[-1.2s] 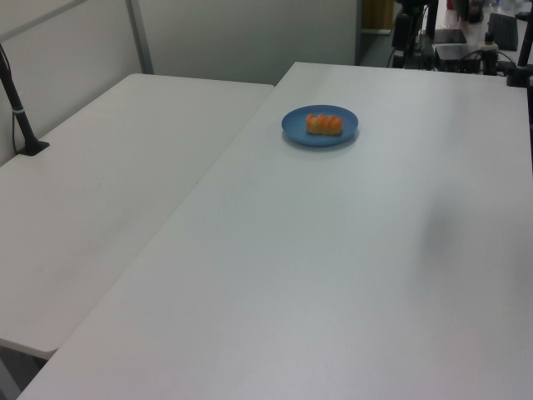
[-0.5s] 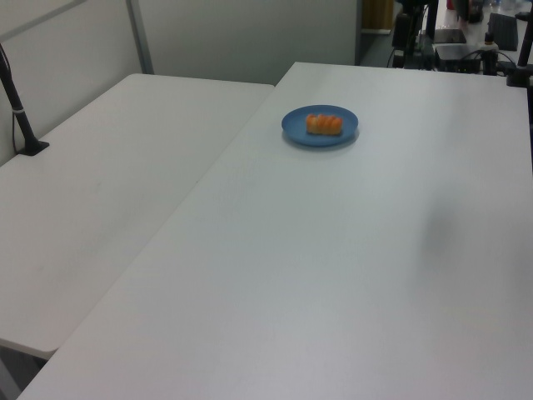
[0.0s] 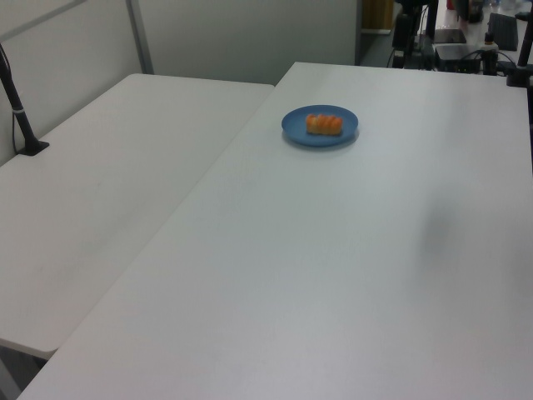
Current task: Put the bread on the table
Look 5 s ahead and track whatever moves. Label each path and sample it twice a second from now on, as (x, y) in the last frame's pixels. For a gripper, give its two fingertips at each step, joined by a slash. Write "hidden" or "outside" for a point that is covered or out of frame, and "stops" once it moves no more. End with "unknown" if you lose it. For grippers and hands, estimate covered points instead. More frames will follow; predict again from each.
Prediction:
bread roll: (324, 125) (324, 125) (324, 125) (324, 125) (324, 125) (324, 125) (324, 125) (323, 124) (319, 99) (312, 121) (305, 147)
gripper: (406, 55)/(397, 68) (383, 61)/(377, 75) (358, 53)/(350, 67) (337, 58)/(326, 72) (328, 80)/(316, 96) (329, 103)/(318, 119) (328, 117)/(318, 134) (323, 123)/(319, 130) (319, 97)/(314, 104) (312, 101)/(307, 108) (308, 148)/(302, 155)

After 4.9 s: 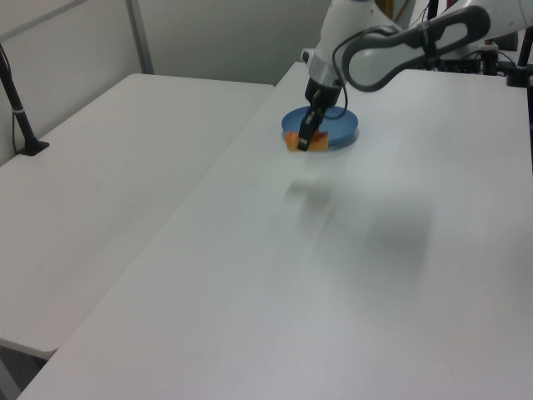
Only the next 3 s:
bread roll: (306, 142) (300, 164) (295, 177) stops
gripper: (307, 140)/(302, 148) (301, 166)/(296, 174) (294, 178)/(289, 187) (297, 169)/(286, 186) (317, 126)/(305, 142) (397, 51)/(383, 63) (429, 45)/(415, 56)

